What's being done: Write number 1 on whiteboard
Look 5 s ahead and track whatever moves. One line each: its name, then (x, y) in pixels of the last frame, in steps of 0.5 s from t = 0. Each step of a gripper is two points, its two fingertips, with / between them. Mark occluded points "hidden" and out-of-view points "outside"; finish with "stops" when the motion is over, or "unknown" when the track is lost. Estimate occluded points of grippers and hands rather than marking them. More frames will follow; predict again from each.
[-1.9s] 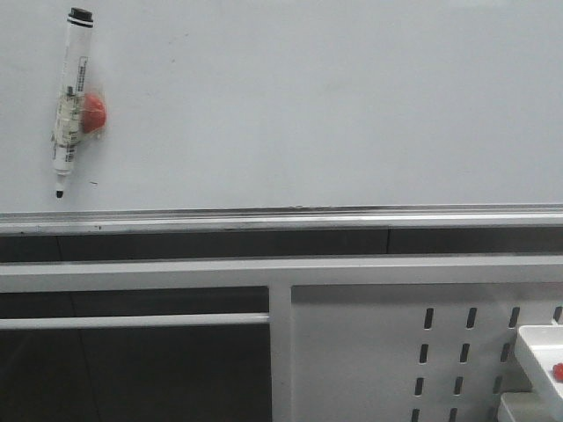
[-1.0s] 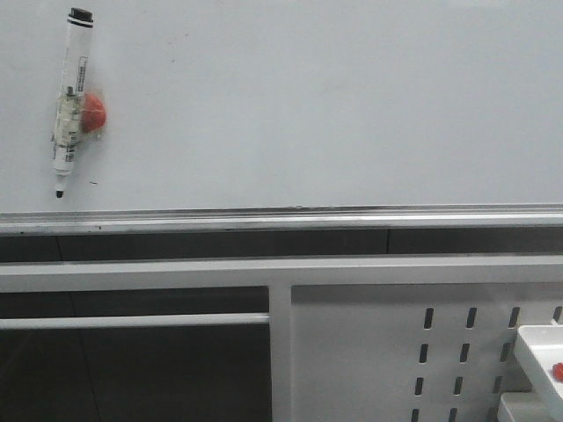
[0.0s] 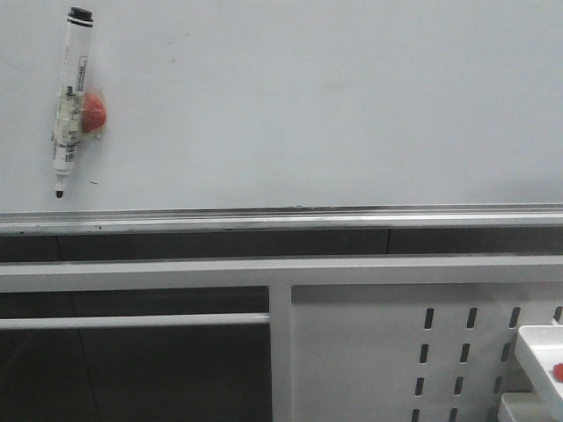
left gripper: outside outside outside outside outside outside (88, 143)/(34, 108) (99, 159)/(55, 114) (99, 158)/(61, 118) (103, 154)/(66, 116) (106, 149)/(67, 114)

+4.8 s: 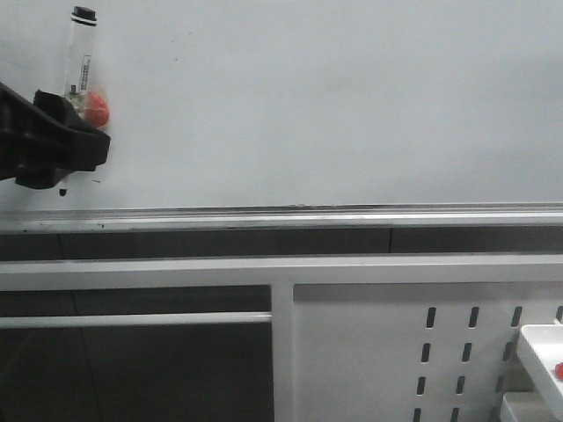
white marker with red magnet: (77, 102) (75, 100) (125, 89) (255, 63) (256, 61) (255, 67) hidden hidden hidden hidden hidden
left gripper: (107, 149)/(69, 113) (103, 150)/(65, 116) (147, 146)/(111, 106) (262, 134)/(229, 75) (261, 134)/(228, 72) (257, 142)/(224, 79) outside outside outside outside outside
right gripper: outside outside outside outside (360, 24)/(391, 13) (246, 46)/(286, 31) outside outside outside outside outside

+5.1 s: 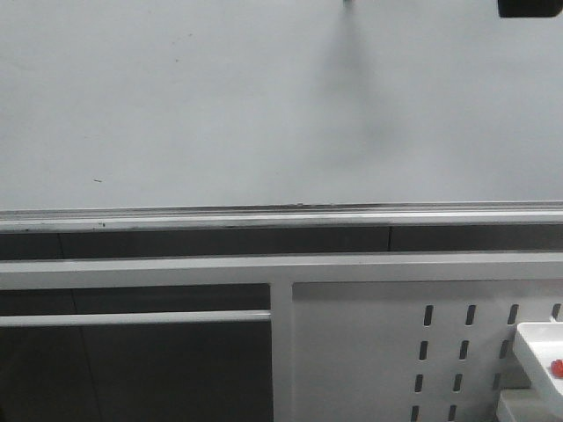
white marker with red magnet: hidden (388, 41) (387, 149) hidden hidden hidden hidden hidden hidden hidden hidden
right gripper: outside (391, 26)/(413, 16) (374, 149)/(400, 130) outside outside outside outside outside outside outside outside

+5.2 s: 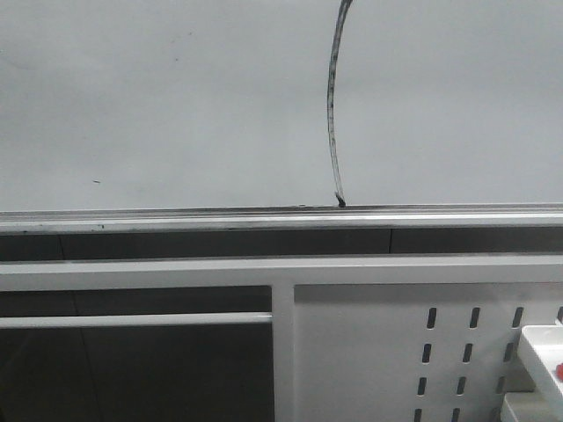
white marker with red magnet: hidden (43, 8) (118, 7) (227, 17) (254, 25) (247, 9) (240, 13) (238, 16) (235, 18) (237, 19) (232, 25)
left gripper: outside outside (145, 16)/(107, 17) (245, 32)/(212, 42) (271, 47)/(242, 61) (268, 22)/(241, 37) (259, 31)/(233, 44) (256, 38)/(230, 49) (269, 37)/(222, 46) (292, 23)/(201, 40) outside

